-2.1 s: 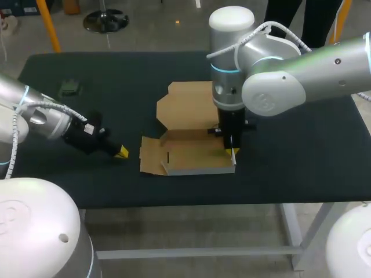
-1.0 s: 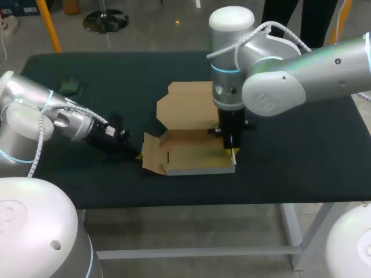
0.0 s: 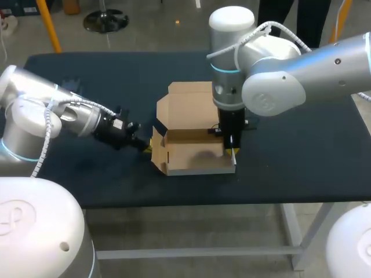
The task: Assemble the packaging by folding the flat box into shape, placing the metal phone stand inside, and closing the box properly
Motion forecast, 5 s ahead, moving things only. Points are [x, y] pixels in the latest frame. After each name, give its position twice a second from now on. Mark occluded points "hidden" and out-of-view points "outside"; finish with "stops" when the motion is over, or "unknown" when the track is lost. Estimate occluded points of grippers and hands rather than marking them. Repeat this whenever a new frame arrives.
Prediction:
robot's left gripper: [152, 148] [154, 147] [156, 147] [157, 147] [161, 147] [165, 148] [166, 148] stops

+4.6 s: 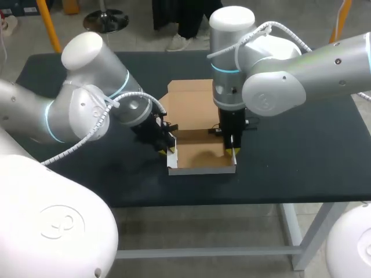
robot's right gripper: [235, 151] [235, 151] [235, 151] [235, 151] [238, 139] [253, 132] [264, 136] [275, 150] [295, 156] [303, 157] [302, 157]

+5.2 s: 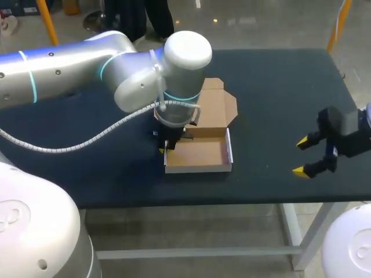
robot's left gripper: [165, 148] [166, 148] [159, 146] [138, 148] [119, 146] [107, 144] [97, 139] [91, 136] stops
robot's right gripper: [301, 157] [300, 157] [301, 155] [304, 151] [316, 149] [333, 148] [343, 146] [349, 151] [350, 151] [350, 150] [350, 148]

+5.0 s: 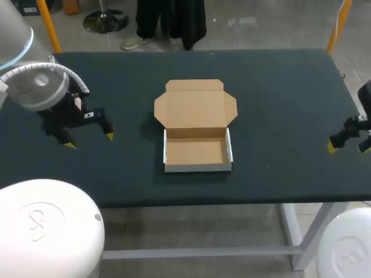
robot's left gripper: [90, 138] [91, 137] [92, 133] [90, 132] [82, 129] [77, 127] [77, 126] [85, 122] [79, 120] [72, 115] [70, 112]

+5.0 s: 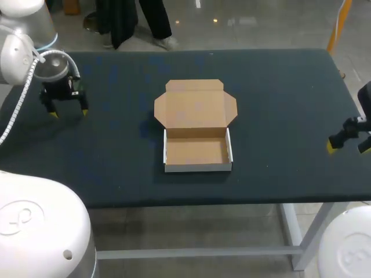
robot's left gripper: [70, 112] [67, 106] [66, 101] [65, 97] [66, 94] [68, 92] [69, 90] [70, 88] stops

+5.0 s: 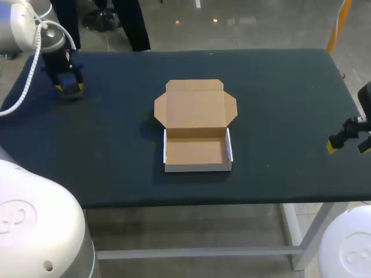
dark metal phone stand: [70, 86] [74, 90] [79, 95] [86, 99] [93, 104] [104, 108] [114, 113] [135, 122] [160, 134] [181, 142] [193, 143]
robot's left gripper: [70, 85] [75, 89] [80, 94] [86, 97] [92, 103] [97, 106] [113, 109] [134, 119] [162, 132] [184, 140] [196, 142]
robot's right gripper: [349, 148] [338, 140] [328, 147] [321, 149] [319, 150] [310, 147] stops

